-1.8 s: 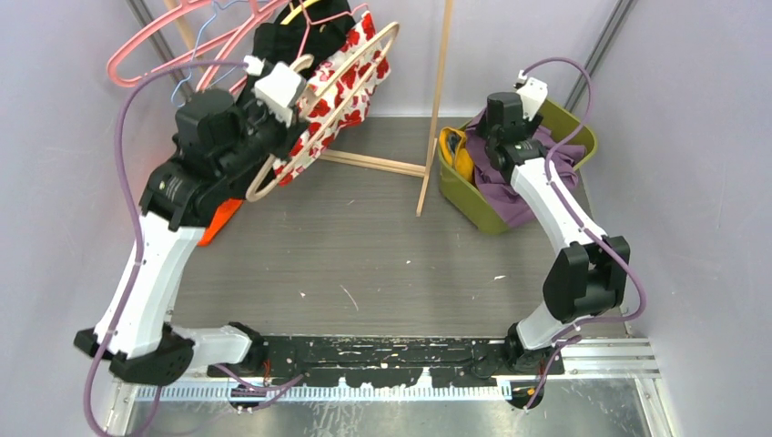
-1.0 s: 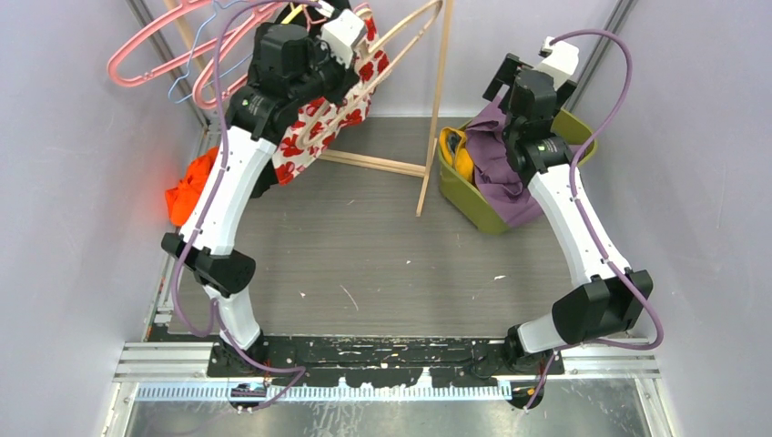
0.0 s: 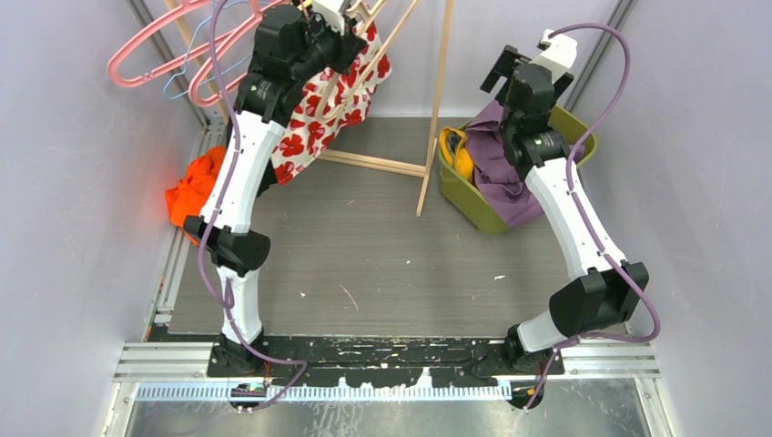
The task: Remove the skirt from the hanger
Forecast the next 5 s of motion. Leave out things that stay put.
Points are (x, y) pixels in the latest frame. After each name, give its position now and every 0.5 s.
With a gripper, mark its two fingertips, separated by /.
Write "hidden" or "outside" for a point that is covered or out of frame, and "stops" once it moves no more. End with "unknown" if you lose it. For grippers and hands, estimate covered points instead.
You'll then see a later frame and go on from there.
beige hanger: (370, 47) (373, 46) (376, 46) (378, 46) (374, 47) (367, 55) (372, 62) (365, 59) (356, 65) (363, 60) (366, 57)
black pleated skirt: (289, 92) (287, 92) (286, 92) (285, 92) (285, 92) (285, 92) (285, 97) (288, 95) (295, 80) (307, 77) (306, 82)
yellow hanger: (293, 16) (293, 16) (293, 16) (293, 16) (293, 16) (293, 16) (293, 16) hidden (309, 6) (316, 8) (316, 8)
robot's left gripper: (363, 41)/(365, 41) (373, 41)/(374, 42) (370, 29)/(371, 29) (374, 31)/(375, 31) (370, 26)/(376, 26) (364, 27)/(384, 31) (323, 15)/(349, 32) (305, 48)/(332, 60) (298, 45)/(325, 56) (286, 22)/(311, 30) (314, 28)/(330, 34)
robot's right gripper: (500, 70)/(536, 86) (501, 69)/(537, 86) (499, 69)/(536, 85) (489, 70)/(525, 84) (488, 68)/(524, 82) (481, 70)/(517, 83) (479, 71)/(515, 83) (475, 72)/(510, 84) stops

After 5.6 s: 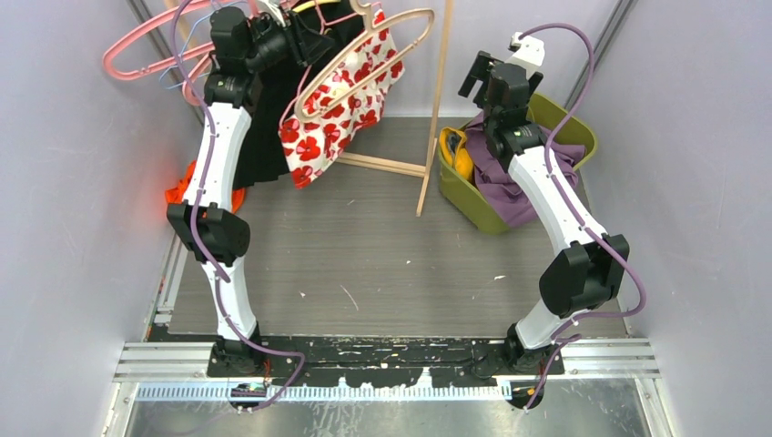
white skirt with red flowers: (341, 101) (354, 99) (372, 90) (366, 87) (365, 101) (354, 93) (328, 127) (288, 185) (259, 229) (259, 238) (258, 247)
thin pink hanger: (328, 60) (341, 59) (353, 54) (349, 51) (349, 58) (338, 59) (318, 85) (289, 133) (264, 175) (258, 185) (251, 196)
black pleated skirt: (289, 93) (296, 97) (302, 98) (300, 95) (301, 98) (295, 97) (299, 88) (302, 83) (299, 85) stops
robot's left gripper: (326, 37)/(333, 40) (348, 24)/(354, 26) (357, 39)/(364, 42) (350, 36)/(363, 41) (348, 44)/(349, 44) (335, 17)/(336, 17) (322, 71)/(323, 71) (278, 115)/(279, 116) (269, 167)/(270, 167) (256, 175)/(257, 176) (254, 182)/(255, 183)
robot's right gripper: (473, 77)/(507, 89) (471, 77)/(505, 89) (471, 78)/(505, 90) (472, 80)/(506, 92) (470, 80)/(504, 92) (469, 81)/(502, 93) (469, 81)/(502, 93) (450, 95)/(484, 102) (383, 143)/(416, 134) (353, 194)/(380, 175) (338, 189)/(365, 166)

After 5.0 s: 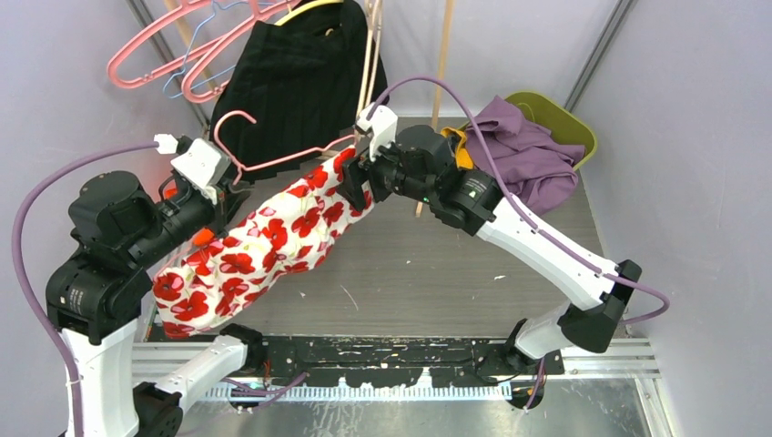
white skirt with red flowers: (258, 247) (259, 249) (278, 240) (332, 201) (378, 154) (548, 86) (519, 124) (509, 145) (502, 159) stops
thin pink hanger: (251, 197) (250, 198) (259, 196) (276, 185) (280, 185) (274, 204) (268, 194) (261, 174) (264, 116) (277, 77) (286, 66)
robot's left gripper: (254, 183)/(255, 184) (252, 184)/(253, 185) (256, 184)/(257, 185) (268, 182)/(269, 182) (266, 176)/(267, 177) (252, 196)/(253, 197) (244, 185)/(245, 186) (244, 179)/(245, 180) (186, 121)/(188, 122) (260, 87)/(261, 88) (215, 62)/(217, 62)
robot's right gripper: (338, 188)/(364, 166) (342, 179)/(353, 170) (352, 171)/(352, 171) (416, 109)/(416, 109) (487, 35)/(487, 35) outside (577, 11)/(577, 11) (579, 57)/(579, 57) (517, 119)/(517, 119) (485, 99)/(519, 111) (486, 91)/(520, 103)

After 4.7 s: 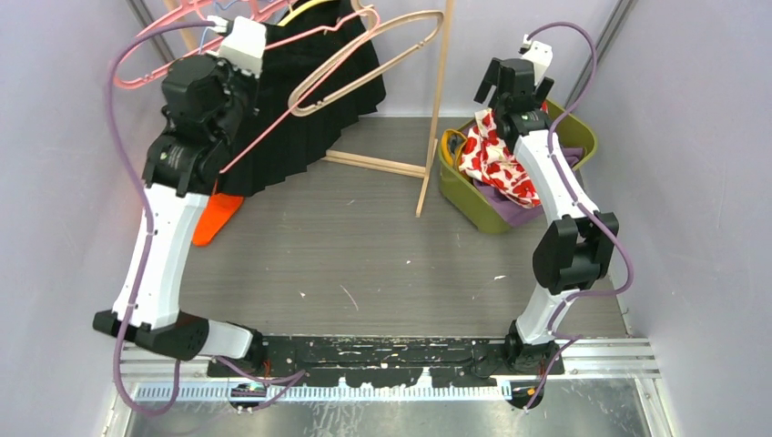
beige hanger: (365, 57) (364, 60) (364, 50) (363, 51) (365, 52) (367, 57) (370, 65) (379, 63) (389, 61) stops
thin pink hanger: (285, 75) (287, 58) (299, 43) (281, 50) (281, 49) (298, 46) (326, 42) (335, 53) (343, 64) (343, 58) (343, 51)
robot's left gripper: (246, 72)/(248, 73) (226, 57)/(227, 58) (235, 54)/(236, 55) (213, 66)/(214, 67) (214, 61)/(215, 62) (234, 38)/(235, 39) (278, 24)/(279, 24) (306, 41)/(307, 42) (310, 46)/(311, 47) (305, 58)/(306, 59) (296, 9)/(297, 9)

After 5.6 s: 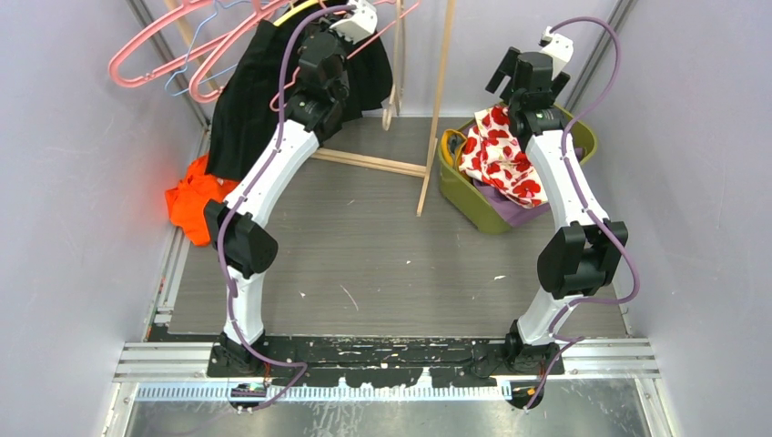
beige hanger: (393, 63) (399, 70) (404, 63) (399, 80) (399, 91) (404, 103) (440, 113) (440, 117) (439, 122) stops
thin pink hanger: (343, 42) (352, 43) (352, 43) (344, 52) (334, 55) (326, 57) (353, 52) (349, 54) (346, 56) stops
black pleated skirt: (291, 91) (287, 92) (287, 95) (283, 97) (280, 90) (289, 82) (321, 78) (316, 83) (310, 88) (310, 89) (300, 96)
robot's left gripper: (311, 25)/(312, 25) (321, 32)/(322, 33) (320, 28)/(321, 29) (310, 38)/(333, 50) (289, 38)/(324, 56) (275, 64)/(317, 86) (214, 71)/(271, 86) (211, 58)/(260, 70) (198, 9)/(253, 23) (229, 16)/(275, 27) (234, 9)/(280, 19)
robot's right gripper: (501, 79)/(534, 95) (504, 82)/(537, 98) (506, 83)/(537, 99) (504, 85)/(535, 101) (503, 86)/(533, 102) (494, 92)/(525, 106) stops

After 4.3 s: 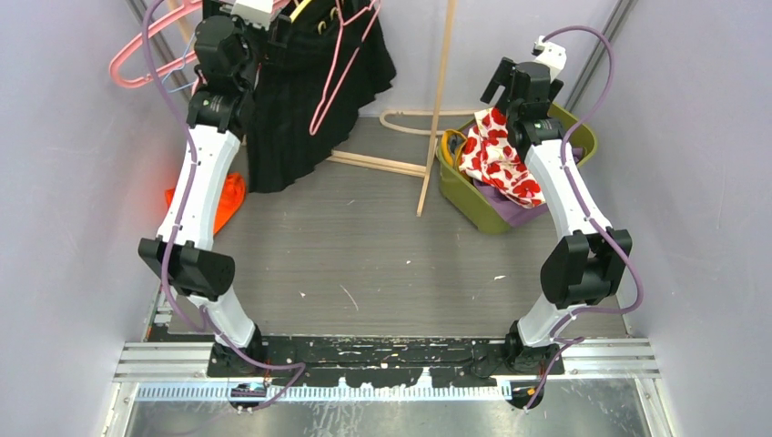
black pleated skirt: (308, 91) (307, 91) (292, 101) (308, 101) (312, 101) (319, 97) (314, 93) (305, 89) (301, 89) stops
yellow hanger: (303, 7) (301, 11) (299, 11) (302, 9) (302, 8) (303, 8) (296, 8) (288, 7) (281, 6) (274, 5) (271, 5)
robot's left gripper: (226, 16)/(274, 29) (233, 13)/(278, 23) outside/(269, 10) (253, 15)/(295, 20) (267, 22)/(305, 26) (287, 33)/(314, 36) (290, 33)/(294, 33) (285, 24)/(290, 24) (277, 16)/(282, 16) (268, 13)/(273, 13) (264, 17)/(269, 18)

